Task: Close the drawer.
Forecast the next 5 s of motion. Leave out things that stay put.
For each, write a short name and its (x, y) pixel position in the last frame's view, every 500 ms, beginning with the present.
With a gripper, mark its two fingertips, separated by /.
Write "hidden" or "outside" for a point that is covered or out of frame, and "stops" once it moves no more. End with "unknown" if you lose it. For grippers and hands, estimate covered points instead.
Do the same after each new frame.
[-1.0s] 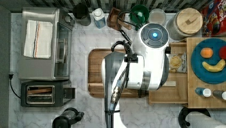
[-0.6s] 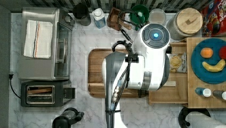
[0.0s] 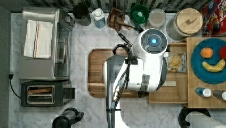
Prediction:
light wooden drawer with black handle: (170, 73) (170, 73) (170, 73) (170, 73) (170, 73) (170, 73) (173, 73) (181, 73) (190, 73) (203, 73) (207, 73)
bag of potato chips: (172, 64) (172, 64) (172, 64) (172, 64) (172, 64) (172, 64) (174, 64) (182, 64) (186, 64) hidden hidden
pale rectangular bar: (166, 84) (166, 84) (166, 84) (166, 84) (166, 84) (166, 84) (168, 84) (175, 84) (180, 84) hidden hidden
gripper: (140, 61)/(132, 55) (140, 65)/(125, 60) (127, 67)/(121, 67) (124, 66)/(121, 66) (124, 69)/(121, 69) (127, 74)/(125, 75) (138, 75)/(135, 75) (149, 75)/(147, 75) (157, 71)/(154, 71) (170, 71)/(167, 71) (175, 70)/(172, 70)

